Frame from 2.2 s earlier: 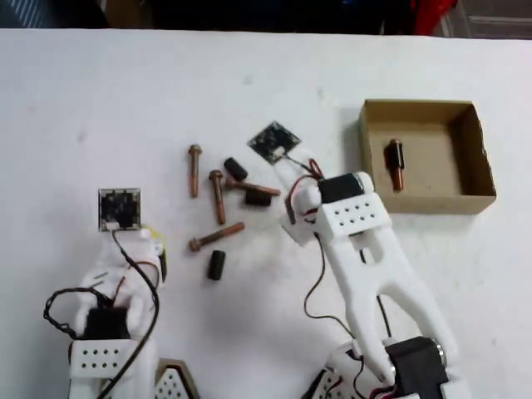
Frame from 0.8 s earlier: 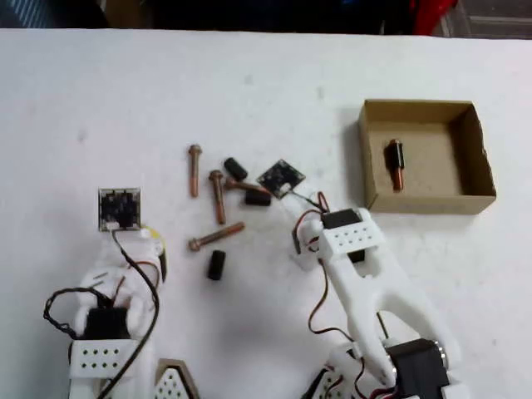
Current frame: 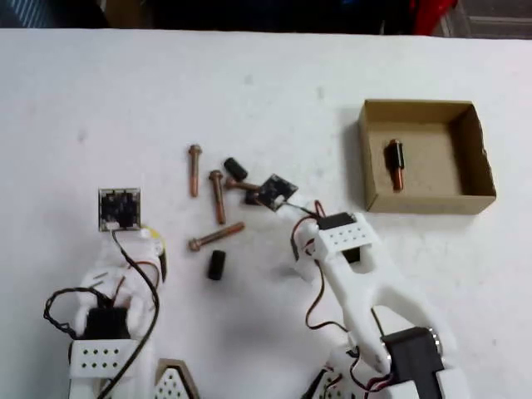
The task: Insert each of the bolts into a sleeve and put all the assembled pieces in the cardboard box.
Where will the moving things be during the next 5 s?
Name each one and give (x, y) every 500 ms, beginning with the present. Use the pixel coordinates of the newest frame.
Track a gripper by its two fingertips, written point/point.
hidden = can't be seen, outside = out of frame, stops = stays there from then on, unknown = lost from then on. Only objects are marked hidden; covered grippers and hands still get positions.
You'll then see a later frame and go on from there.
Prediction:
left gripper: (136, 226)/(143, 225) (136, 226)/(143, 225) (136, 226)/(143, 225) (148, 230)/(155, 231) (149, 231)/(155, 232) (156, 225)/(165, 227) (164, 219)/(175, 222) (174, 211)/(187, 214) (185, 199)/(203, 203) (197, 188)/(220, 192) (203, 186)/(227, 188)
right gripper: (304, 259)/(317, 249) (303, 254)/(315, 244) (309, 243)/(322, 234) (310, 239)/(324, 229) (303, 232)/(318, 222) (308, 233)/(322, 224) (312, 234)/(326, 226) stops

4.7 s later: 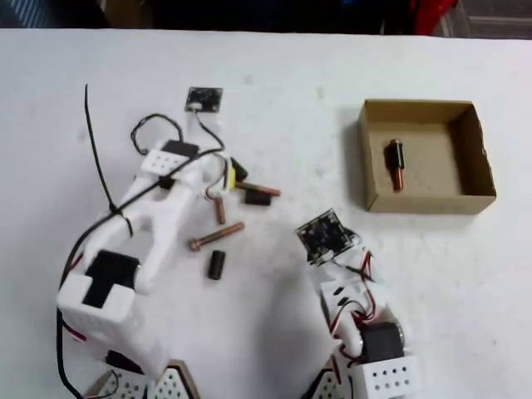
black sleeve: hidden hidden hidden hidden (306, 228) (287, 225) (268, 222) (255, 223) (245, 225) (253, 220) (256, 216)
copper bolt: (218, 196) (216, 196) (208, 196) (206, 188) (199, 184) (187, 201) (175, 219) (187, 201) (213, 163) (232, 164) (238, 163)
left gripper: (202, 184)/(226, 188) (204, 186)/(225, 189) (205, 185)/(214, 186) (204, 177)/(213, 179) (198, 172)/(207, 174) (186, 188)/(195, 190) (174, 203)/(183, 206) (183, 190)/(195, 193) (206, 159)/(221, 162) (225, 160)/(241, 165) (231, 158)/(248, 163)
right gripper: (314, 235)/(328, 227) (314, 235)/(328, 227) (314, 235)/(328, 227) (310, 235)/(324, 226) (299, 231)/(313, 222) (279, 228)/(294, 217) (259, 224)/(275, 213) (244, 225)/(261, 213) (234, 227)/(252, 215) (244, 223)/(261, 210) (247, 219)/(265, 206)

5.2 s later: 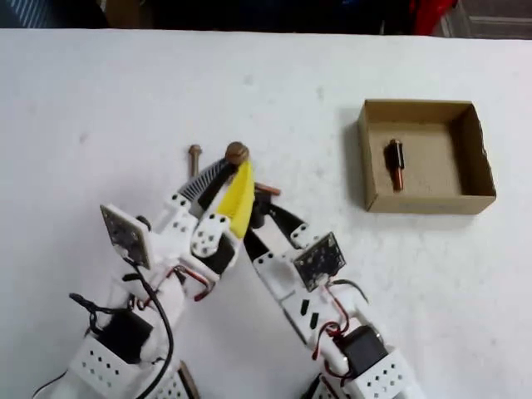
copper bolt: (238, 162) (240, 166) (244, 173) (249, 183) (252, 188) (256, 192) (258, 196) (262, 201) stops
left gripper: (230, 157)/(247, 161) (233, 162)/(249, 165) (237, 171)/(254, 174) (242, 183)/(259, 184) (244, 186)/(263, 189) (245, 184)/(269, 192) (246, 184)/(273, 195) (250, 190)/(276, 202) (254, 194)/(278, 206) (253, 191)/(278, 203) (251, 186)/(279, 198)
right gripper: (247, 217)/(265, 204) (247, 214)/(267, 201) (248, 213)/(267, 201) (249, 212)/(268, 199) (250, 211)/(269, 198) (252, 210)/(272, 197) (254, 209)/(274, 197) stops

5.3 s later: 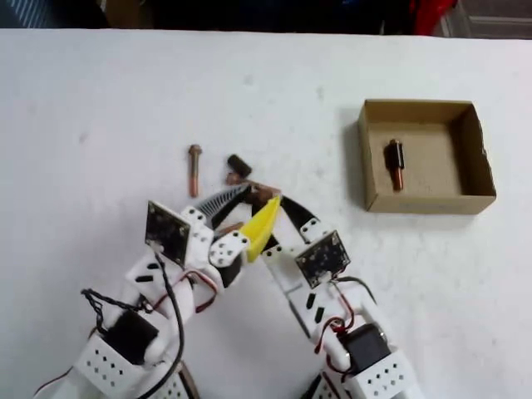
black sleeve: (264, 211) (265, 211) (276, 207) (311, 201) (344, 198) (368, 184) (406, 150) hidden hidden hidden (386, 147)
copper bolt: (264, 203) (265, 204) (276, 201) (312, 195) (345, 193) (369, 181) (406, 152) hidden hidden hidden (387, 153)
left gripper: (250, 184)/(280, 195) (211, 166)/(227, 171) (173, 157)/(178, 158) (169, 181)/(174, 182) (172, 206)/(177, 208) (168, 226)/(175, 228) (155, 237)/(161, 239) (155, 243)/(161, 244) stops
right gripper: (254, 208)/(277, 195) (254, 208)/(276, 196) (265, 203)/(286, 193) (300, 195)/(322, 189) (334, 192)/(354, 190) (358, 178)/(377, 178) (396, 149)/(413, 150) (395, 145)/(410, 147) (389, 145)/(404, 145) (380, 142)/(399, 142) (372, 135)/(393, 132)

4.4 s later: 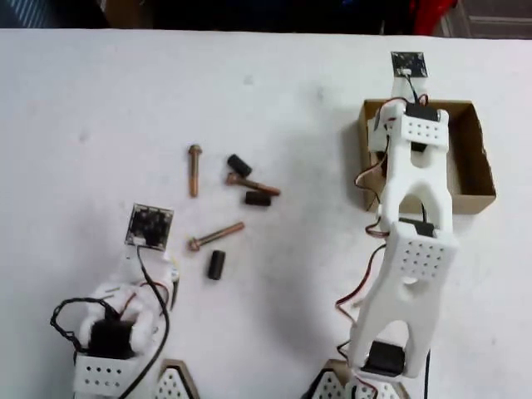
copper bolt: (253, 185) (253, 185) (253, 185) (253, 185) (253, 185) (253, 185) (253, 185) hidden hidden hidden (247, 198)
left gripper: (155, 243)/(161, 244) (155, 243)/(161, 244) (155, 243)/(161, 244) (155, 243)/(161, 244) (155, 243)/(161, 244) (149, 245)/(156, 247) (145, 248)/(151, 249) stops
right gripper: (381, 145)/(399, 145) (378, 133)/(399, 131) (348, 143)/(370, 137) (318, 154)/(342, 143) (295, 196)/(315, 182) (283, 207)/(298, 189) (270, 215)/(282, 194) (258, 210)/(266, 189) (255, 209)/(262, 189) (254, 208)/(260, 192) (254, 208)/(260, 196)

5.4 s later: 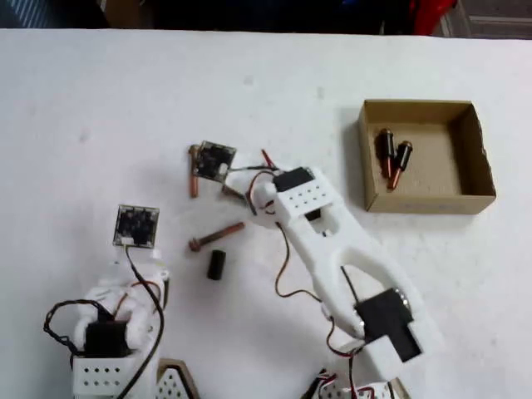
left gripper: (145, 248)/(151, 249) (145, 248)/(151, 249) (145, 248)/(151, 249) (145, 248)/(151, 249) (145, 248)/(151, 249) (145, 248)/(151, 249) (145, 248)/(151, 249) (145, 248)/(151, 249) (142, 246)/(149, 246) (137, 239)/(144, 240) (134, 232)/(141, 233)
right gripper: (257, 209)/(263, 197) (286, 215)/(295, 204) (293, 234)/(303, 223) (293, 233)/(303, 222) (297, 228)/(308, 218) (308, 224)/(320, 213) (317, 235)/(331, 225) (323, 237)/(338, 228) (328, 230)/(345, 225) (332, 228)/(351, 225) (332, 230)/(352, 226)

